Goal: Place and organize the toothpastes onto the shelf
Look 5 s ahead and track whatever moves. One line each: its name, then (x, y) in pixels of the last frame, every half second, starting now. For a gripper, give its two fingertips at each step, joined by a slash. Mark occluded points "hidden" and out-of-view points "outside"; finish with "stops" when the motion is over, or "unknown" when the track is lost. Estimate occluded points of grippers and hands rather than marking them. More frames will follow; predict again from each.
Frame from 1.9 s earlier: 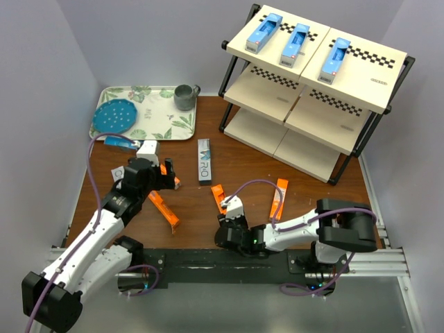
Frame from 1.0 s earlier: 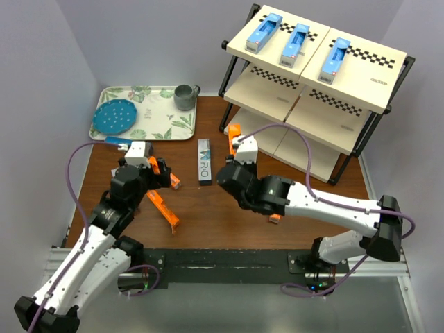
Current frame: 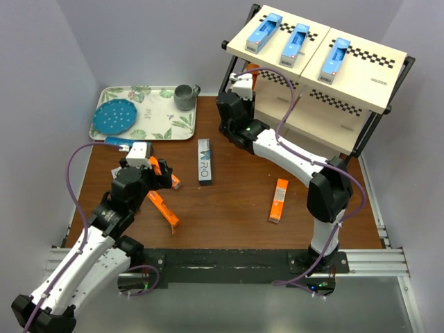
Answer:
robot's right gripper: (241, 102)/(251, 103) (243, 97)/(254, 99) (244, 93)/(254, 96) (241, 90)/(249, 93) (236, 86)/(244, 89) (236, 84)/(244, 87) (232, 83)/(246, 88) (225, 85)/(242, 90) (223, 80)/(247, 85) (229, 125)/(254, 125) (224, 182)/(247, 174)

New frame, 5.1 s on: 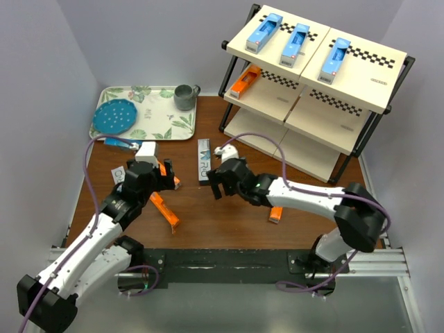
orange toothpaste box: (166, 173) (166, 173) (165, 172) (174, 164) (190, 149) (211, 133) (258, 109) (276, 100) stops
robot's left gripper: (149, 173)/(172, 173) (132, 168)/(156, 165) (130, 168)/(155, 164) (132, 168)/(156, 164) stops
robot's right gripper: (215, 187)/(235, 177) (180, 188)/(197, 174) (169, 188)/(182, 175) (171, 184)/(176, 179) (178, 181)/(184, 178) (213, 150)/(219, 151) (252, 123)/(256, 129) (267, 108)/(268, 114) (267, 100)/(265, 112) (264, 96)/(261, 118) (248, 122)/(260, 140)

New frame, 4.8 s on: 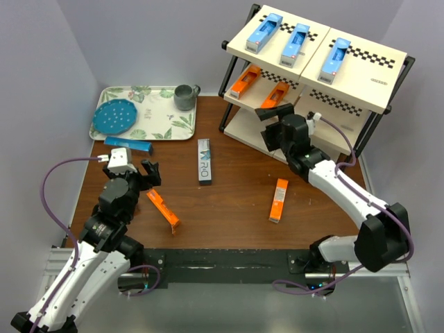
orange toothpaste box: (273, 99) (273, 99) (273, 99) (274, 99) (274, 99) (277, 96) stops
robot's left gripper: (133, 165)/(156, 162) (134, 165)/(157, 162) (134, 165)/(157, 162) (137, 165)/(161, 163) (139, 165)/(162, 164) (140, 165)/(163, 164) (140, 165)/(163, 164) (140, 165)/(163, 164) (140, 176)/(162, 170) (143, 206)/(162, 193) (154, 221)/(170, 211)
robot's right gripper: (256, 111)/(262, 132) (229, 143)/(253, 141) (233, 124)/(255, 107) (253, 115)/(268, 99) (257, 115)/(269, 101) (264, 112)/(271, 103) (270, 109)/(277, 100) (256, 113)/(270, 96) (230, 149)/(249, 132) (227, 156)/(248, 141) (226, 160)/(247, 145)

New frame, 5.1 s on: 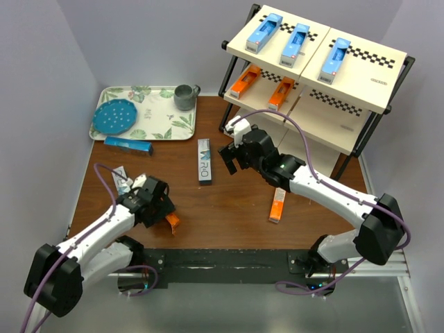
orange toothpaste box with open flap: (163, 210) (165, 208) (188, 188) (211, 188) (209, 209) (209, 210) (209, 211) (209, 212) (208, 215) (206, 194) (236, 150)
robot's left gripper: (156, 220)/(172, 210) (166, 212)/(170, 209) (187, 191)/(191, 191) (210, 183)/(213, 185) (213, 186)/(215, 188) (184, 162)/(200, 168) (150, 162)/(171, 162) (145, 165)/(166, 164) (147, 158)/(167, 159) (139, 157)/(160, 156) (134, 149)/(156, 147)
robot's right gripper: (226, 159)/(247, 145) (225, 159)/(246, 144) (221, 165)/(239, 147) (237, 185)/(246, 158) (236, 200)/(237, 173) (230, 225)/(226, 200) (226, 223)/(222, 203) (225, 213)/(223, 199) (228, 218)/(227, 210) (223, 209)/(225, 203) (237, 173)/(243, 172)

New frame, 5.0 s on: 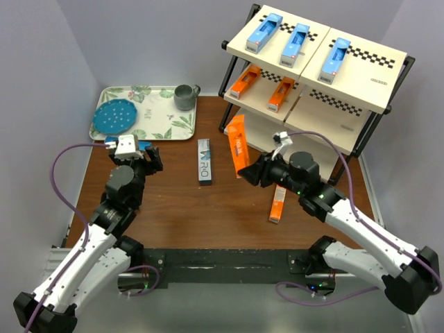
orange toothpaste box: (245, 82) (245, 82) (245, 82) (245, 82) (245, 82) (244, 82) (236, 80) (238, 79) (241, 79) stops
orange toothpaste box: (280, 94) (280, 94) (280, 94) (280, 94) (280, 94) (280, 95) (267, 96) (269, 94) (273, 93) stops
orange toothpaste box with open flap: (239, 146) (277, 129) (314, 111) (313, 113) (312, 115) (309, 116) (291, 120) (293, 120) (298, 118) (302, 117) (302, 117)
cream three-tier shelf: (310, 96) (310, 96) (310, 96) (310, 96) (310, 96) (309, 97) (296, 99) (298, 98) (302, 96) stops
robot's right gripper: (239, 171)/(245, 170) (275, 144)/(280, 148) (301, 121)/(304, 127) (299, 121)/(301, 128) (298, 122)/(302, 136) (300, 130)/(314, 145) (290, 140)/(314, 145) (303, 140)/(328, 148) (316, 136)/(341, 143) (319, 134)/(345, 139) (308, 141)/(335, 139)

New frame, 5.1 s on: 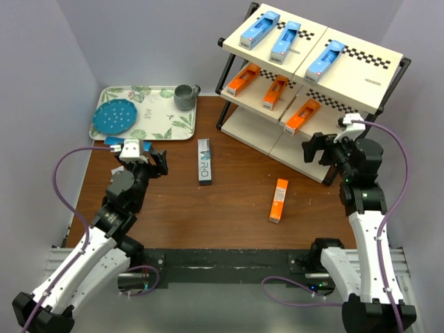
orange toothpaste box with open flap: (302, 117) (302, 117) (302, 117) (305, 114) (308, 112) stops
robot's left gripper: (143, 150)/(164, 150) (143, 149)/(164, 150) (143, 149)/(164, 149) (143, 149)/(164, 149) (143, 149)/(164, 149) (143, 149)/(164, 150) (150, 149)/(171, 151) (197, 125)/(216, 134) (242, 92)/(261, 101) (258, 93)/(277, 101) (264, 94)/(275, 99)
robot's right gripper: (303, 143)/(328, 140) (285, 138)/(311, 135) (288, 130)/(307, 129) (293, 128)/(304, 127) (299, 126)/(309, 125) (293, 127)/(310, 125) (278, 127)/(297, 123) (289, 124)/(313, 120) (295, 125)/(323, 123) (301, 131)/(330, 128) (302, 135)/(331, 131)

